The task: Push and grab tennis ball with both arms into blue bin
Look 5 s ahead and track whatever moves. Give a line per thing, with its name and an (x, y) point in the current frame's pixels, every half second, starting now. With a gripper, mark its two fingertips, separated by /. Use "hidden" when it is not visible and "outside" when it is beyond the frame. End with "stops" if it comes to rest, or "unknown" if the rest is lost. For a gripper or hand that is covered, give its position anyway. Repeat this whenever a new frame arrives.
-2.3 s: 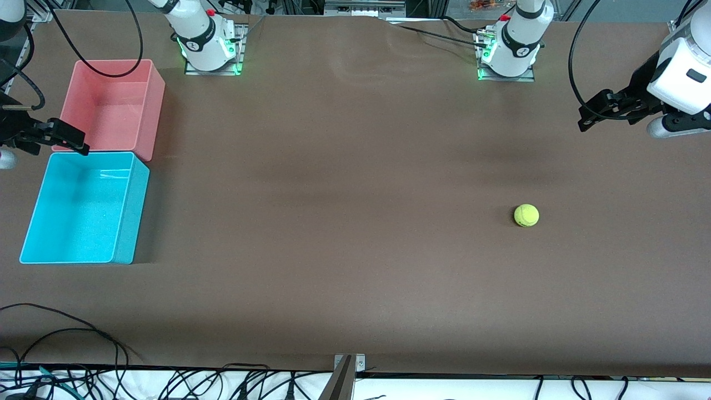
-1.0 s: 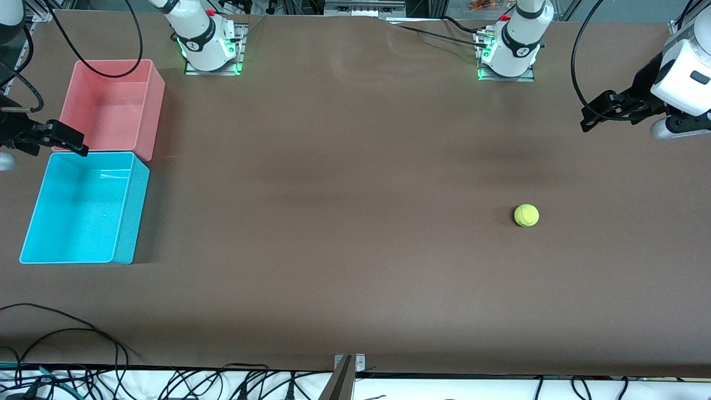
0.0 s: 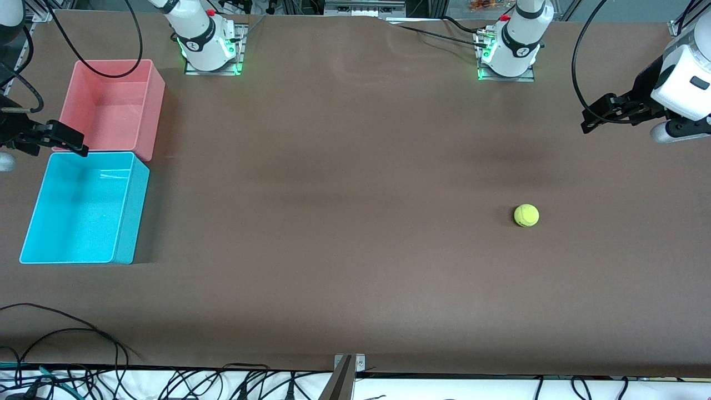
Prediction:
robot's left gripper: (586, 128)/(629, 121) (586, 128)/(629, 121) (586, 128)/(630, 121) (586, 128)/(629, 121) (587, 127)/(631, 120) (585, 127)/(629, 120) (591, 132)/(634, 125) (576, 139)/(616, 131) (568, 149)/(605, 141) (563, 163)/(598, 156) (544, 182)/(577, 177)

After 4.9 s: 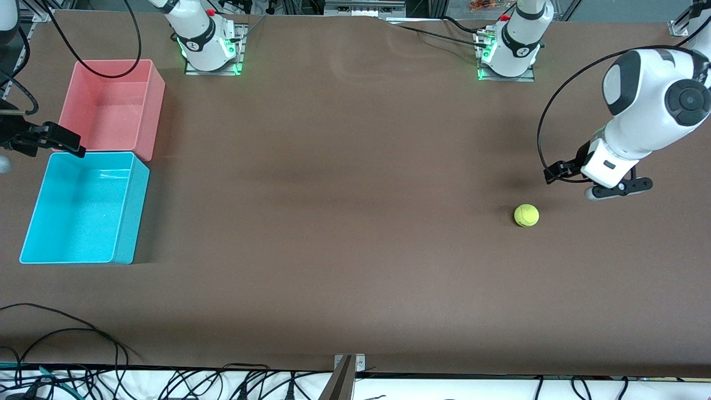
yellow tennis ball: (527, 216) (527, 216) (527, 216) (527, 216) (527, 216) (527, 216) (527, 216) (527, 216) (527, 216) (505, 210) (468, 200)
robot's left gripper: (549, 179)/(582, 173) (529, 190)/(561, 186) (536, 192)/(549, 193) (544, 193)/(545, 193) (547, 200)/(548, 200) (545, 205)/(545, 205) (553, 212)/(553, 212) (553, 219)/(553, 219) (544, 220)/(544, 220) (540, 221)/(540, 221) (498, 222)/(498, 223)

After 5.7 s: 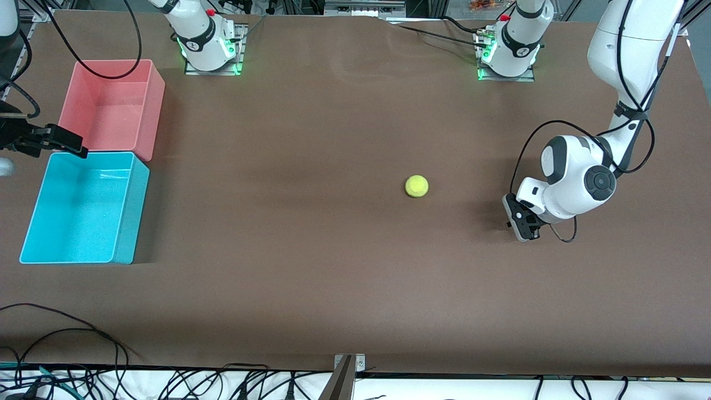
yellow tennis ball: (417, 186) (389, 183) (361, 180) (333, 178) (326, 179) (325, 178) (325, 179) (325, 179) (325, 180) (325, 181) (316, 181)
robot's left gripper: (512, 224)/(512, 224) (515, 224)/(515, 224) (516, 224)/(516, 224) (518, 224)/(518, 224) (524, 220)/(528, 228) (552, 214)/(569, 238) (580, 195)/(605, 221) (594, 183)/(622, 209) (607, 166)/(638, 192) (625, 141)/(662, 168) (606, 117)/(651, 136)
robot's right gripper: (41, 153)/(84, 154) (96, 163)/(132, 161) (157, 169)/(192, 171) (198, 174)/(231, 177) (250, 177)/(280, 180) (284, 180)/(313, 181) (307, 179)/(336, 175) (310, 179)/(339, 173) (310, 180)/(338, 174) (317, 180)/(337, 176) (305, 185)/(325, 182)

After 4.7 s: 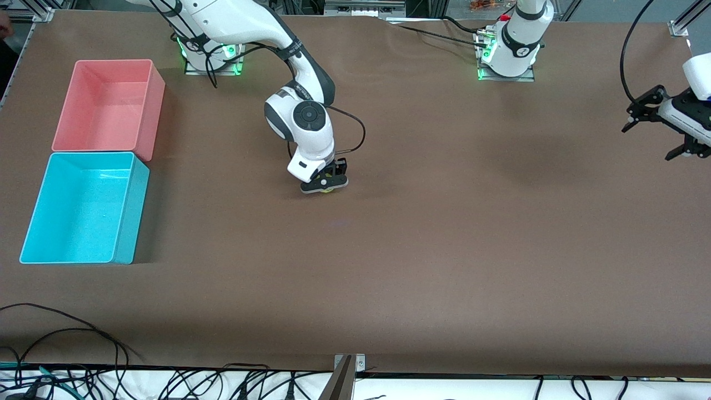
yellow tennis ball: (325, 181) (309, 182) (253, 190) (166, 199) (124, 192) (81, 186) (82, 187) (84, 188) (86, 189) stops
robot's left gripper: (626, 131)/(666, 156) (594, 116)/(640, 129) (588, 121)/(635, 122) (590, 127)/(636, 127) (590, 129)/(635, 128) (587, 134)/(631, 133) stops
robot's right gripper: (315, 182)/(334, 178) (298, 184)/(319, 181) (239, 188)/(263, 186) (155, 196)/(179, 194) (107, 190)/(132, 188) (69, 185)/(94, 183) (72, 186)/(94, 183) (76, 188)/(97, 184) (77, 189)/(98, 186) (70, 190)/(100, 185) (65, 195)/(96, 189)

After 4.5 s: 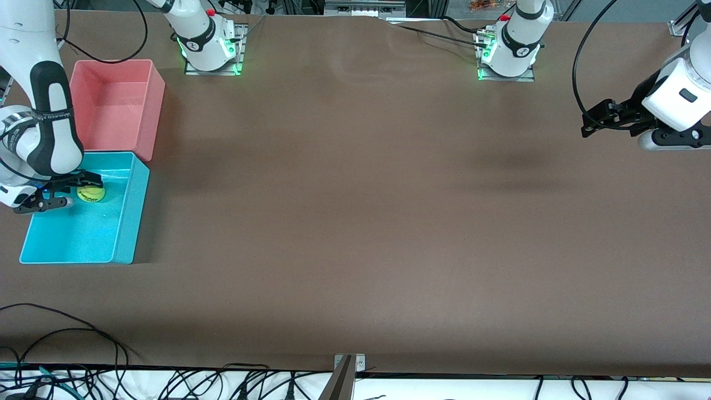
robot's left gripper: (585, 132)/(629, 131) (585, 132)/(629, 131) (585, 132)/(629, 131) (585, 132)/(629, 131) (587, 132)/(631, 131) (578, 129)/(622, 129) (576, 128)/(621, 128) (575, 127)/(619, 128) (568, 124)/(612, 125) stops
robot's right gripper: (70, 190)/(100, 185) (65, 195)/(96, 189) (58, 203)/(90, 196) (51, 214)/(86, 204) (50, 210)/(88, 200) (33, 176)/(76, 168) (19, 145)/(65, 141) (37, 166)/(81, 165) (47, 157)/(91, 156) (35, 154)/(79, 154) (36, 153)/(79, 153)

